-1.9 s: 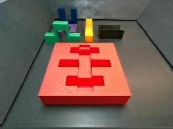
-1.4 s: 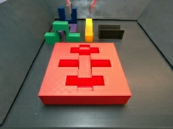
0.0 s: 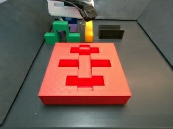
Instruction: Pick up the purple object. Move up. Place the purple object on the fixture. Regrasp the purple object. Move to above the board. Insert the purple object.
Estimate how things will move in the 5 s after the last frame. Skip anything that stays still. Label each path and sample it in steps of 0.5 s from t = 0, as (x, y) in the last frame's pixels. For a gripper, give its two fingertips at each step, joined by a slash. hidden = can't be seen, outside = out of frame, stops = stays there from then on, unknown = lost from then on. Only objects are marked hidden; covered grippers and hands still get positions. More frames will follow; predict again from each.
purple U-shaped block: (68, 30) (68, 30) (68, 30) (68, 30) (68, 30) (67, 30) (67, 29) (68, 28) (68, 28) (67, 23) (72, 15)
gripper: (80, 30)/(64, 29) (80, 32)/(65, 31) (81, 33)/(65, 32) (81, 34)/(65, 33) (80, 35)/(65, 33) (80, 35)/(65, 33) (77, 33)/(70, 32) (77, 32)/(70, 31) (78, 31)/(71, 31) (78, 24)/(70, 23) (82, 20)/(74, 19)

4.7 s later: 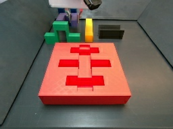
purple U-shaped block: (67, 20) (75, 12) (82, 12) (90, 14) (97, 17) (102, 18) (105, 21) (108, 22) (112, 23) (113, 24) (112, 25)
gripper: (78, 22)/(71, 22) (86, 15)/(78, 15) (94, 13)/(86, 13) (102, 15)/(94, 15) (109, 17)/(101, 17) (114, 18)/(106, 18) (117, 19)/(109, 19) (119, 20)/(111, 20) (124, 20)/(116, 20) (125, 23)/(117, 23) (129, 24)/(111, 24)

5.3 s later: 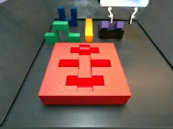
gripper: (130, 24)/(112, 24) (131, 24)/(113, 23) (132, 22)/(114, 21) (131, 22)/(114, 20) (130, 23)/(112, 22) (129, 24)/(112, 23) (127, 25)/(110, 25) (127, 25)/(110, 25) (122, 25)/(115, 25) (122, 24)/(115, 24) (123, 22)/(115, 23)

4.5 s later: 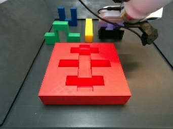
purple U-shaped block: (111, 25) (111, 23) (111, 22) hidden hidden hidden hidden (68, 2) (76, 12) (83, 35) (85, 52)
gripper: (122, 24)/(115, 24) (123, 22)/(115, 23) (124, 16)/(116, 16) outside outside outside outside outside outside (112, 19)/(92, 20) (111, 39)/(92, 40)

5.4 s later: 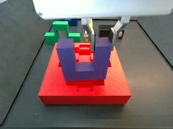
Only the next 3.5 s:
purple U-shaped block: (85, 60) (83, 65) (86, 67) (88, 67) (87, 66) (86, 68) (85, 69) (85, 75)
gripper: (109, 48)/(92, 49) (107, 54)/(90, 55) (109, 57)/(93, 58) (110, 56)/(94, 57) (109, 55)/(93, 56) (108, 57)/(92, 57) (107, 59)/(91, 59) (105, 67)/(91, 67)

